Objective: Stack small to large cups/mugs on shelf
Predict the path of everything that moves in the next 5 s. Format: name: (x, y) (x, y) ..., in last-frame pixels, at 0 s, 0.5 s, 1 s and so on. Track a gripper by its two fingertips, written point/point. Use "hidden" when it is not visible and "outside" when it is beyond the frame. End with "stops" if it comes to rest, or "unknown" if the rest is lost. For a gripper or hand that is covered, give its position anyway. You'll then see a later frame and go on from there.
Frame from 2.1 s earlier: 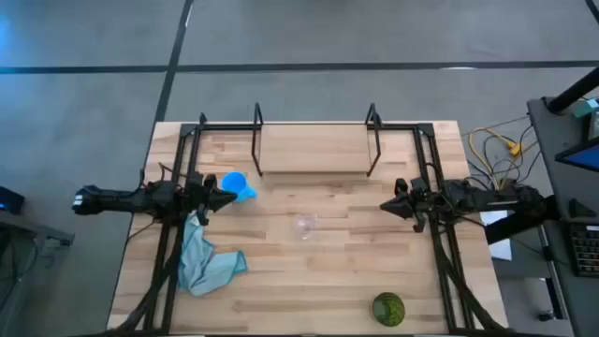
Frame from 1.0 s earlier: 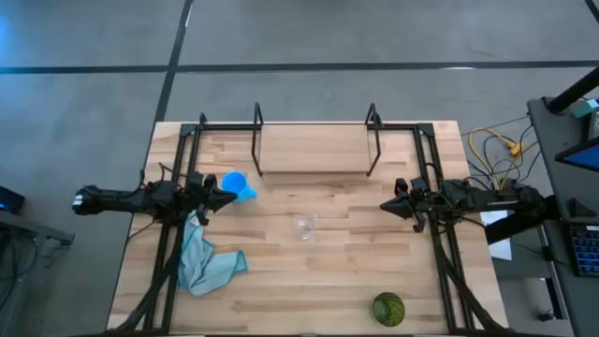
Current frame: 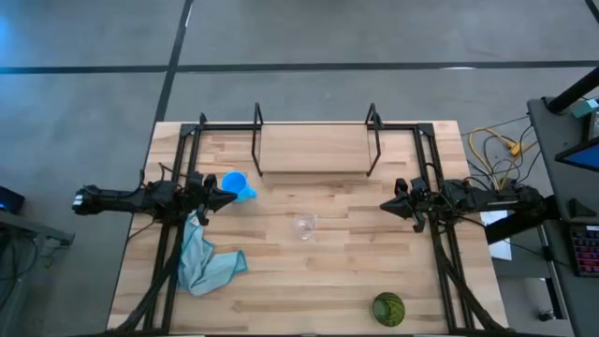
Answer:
robot's left gripper: (238, 198)/(238, 199) (238, 198)/(238, 199) (238, 198)/(238, 199) (238, 198)/(238, 199) (238, 197)/(238, 198) (236, 193)/(236, 193) (234, 181)/(234, 182) (247, 164)/(247, 164) (273, 183)/(273, 183) (260, 175)/(260, 176) (256, 175)/(256, 175)
robot's right gripper: (380, 207)/(380, 207) (380, 207)/(380, 207) (380, 207)/(380, 207) (380, 207)/(380, 207) (380, 207)/(380, 207) (383, 201)/(383, 201) (395, 188)/(395, 188) (437, 138)/(437, 138) (380, 184)/(380, 184) (341, 204)/(341, 204) (323, 214)/(323, 214)

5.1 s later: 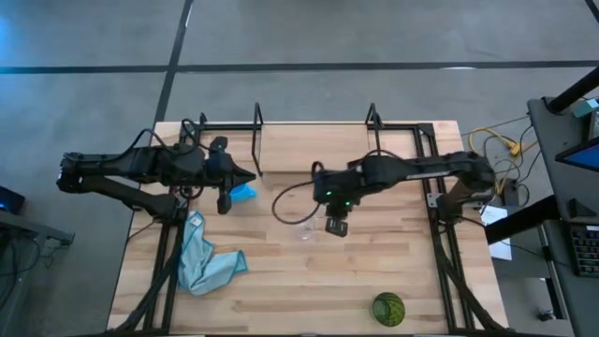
robot's left gripper: (256, 175)/(256, 176) (253, 174)/(253, 174) (250, 172)/(250, 173) (251, 172)/(251, 173) (251, 172)/(251, 173) (251, 172)/(251, 173) (251, 172)/(251, 173) (251, 173)/(251, 173) (252, 173)/(252, 173) (256, 173)/(256, 173) (273, 182)/(273, 183)
robot's right gripper: (326, 216)/(326, 216) (322, 220)/(322, 219) (312, 226)/(312, 225) (309, 238)/(308, 237) (305, 234)/(305, 234) (306, 233)/(305, 232) (304, 228)/(304, 224) (303, 236)/(303, 232) (298, 229)/(297, 225) (301, 218)/(301, 214) (312, 217)/(313, 213)

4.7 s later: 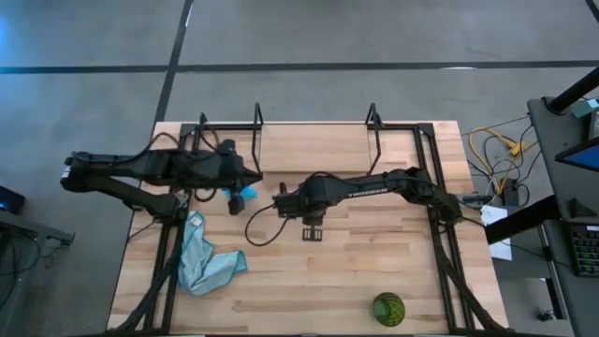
robot's left gripper: (263, 176)/(263, 177) (275, 181)/(275, 182) (267, 172)/(267, 173) (256, 164)/(257, 165) (246, 158)/(246, 159) (240, 154)/(240, 155) stops
robot's right gripper: (311, 216)/(311, 213) (313, 217)/(314, 214) (310, 220)/(311, 216) (306, 229)/(309, 225) (302, 225)/(304, 222) (300, 218)/(302, 216) (304, 227)/(305, 225) (303, 226)/(305, 223) (304, 230)/(306, 227) (302, 223)/(304, 221) (303, 217)/(304, 214)

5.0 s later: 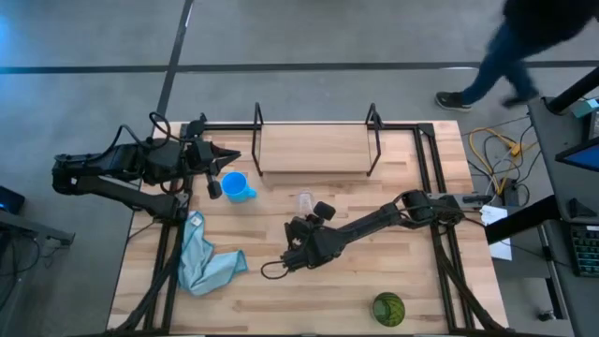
small clear plastic cup: (305, 204) (304, 197) (303, 195) (304, 193) hidden hidden (305, 191) hidden (305, 192) stops
robot's left gripper: (240, 152)/(240, 152) (240, 152)/(240, 152) (234, 146)/(234, 147) (231, 144)/(231, 145) (234, 153)/(234, 154) (265, 175)/(265, 175) (275, 183)/(275, 183) (265, 173)/(266, 173) (243, 155)/(243, 156) (234, 152)/(234, 152) (223, 137)/(224, 138)
robot's right gripper: (303, 217)/(304, 214) (302, 205)/(304, 203) (301, 202)/(301, 202) (297, 207)/(297, 206) (301, 202)/(303, 199) (308, 195)/(311, 192) (318, 189)/(322, 185) (300, 196)/(307, 191) (299, 208)/(306, 208) (289, 218)/(293, 219) (288, 211)/(290, 212)

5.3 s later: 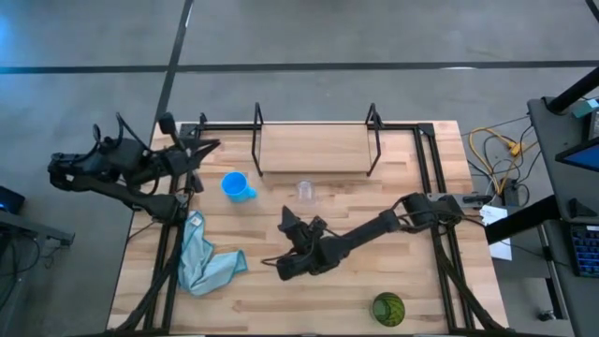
robot's left gripper: (220, 140)/(220, 141) (221, 142)/(221, 143) (223, 144)/(223, 144) (221, 144)/(221, 145) (209, 138)/(209, 139) stops
robot's right gripper: (283, 206)/(286, 208) (285, 201)/(287, 203) (276, 205)/(278, 206) (263, 208)/(267, 208) (286, 209)/(289, 211) (293, 204)/(297, 206) (295, 202)/(299, 203) (296, 202)/(299, 204) (296, 199)/(300, 201) (298, 190)/(302, 192) (298, 193)/(298, 193)

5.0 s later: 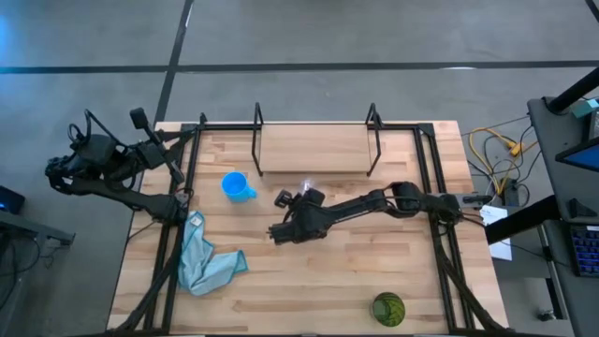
small clear plastic cup: (306, 190) (306, 189) hidden hidden hidden hidden (350, 136) (354, 139) (352, 139) stops
robot's left gripper: (206, 135)/(206, 135) (205, 133)/(205, 134) (201, 129)/(201, 130) (202, 126)/(203, 127) (203, 127)/(203, 128) (188, 114)/(189, 115) (187, 111)/(188, 112) (195, 112)/(196, 112) (193, 109)/(194, 110) (190, 108)/(190, 108) (187, 107)/(188, 108)
robot's right gripper: (298, 193)/(298, 193) (296, 197)/(296, 197) (314, 187)/(314, 187) (332, 157)/(332, 157) (342, 152)/(342, 152) (354, 140)/(354, 140) (360, 143)/(360, 143) (370, 146)/(370, 146) (362, 144)/(362, 144) (364, 147)/(364, 147) (362, 149)/(362, 149)

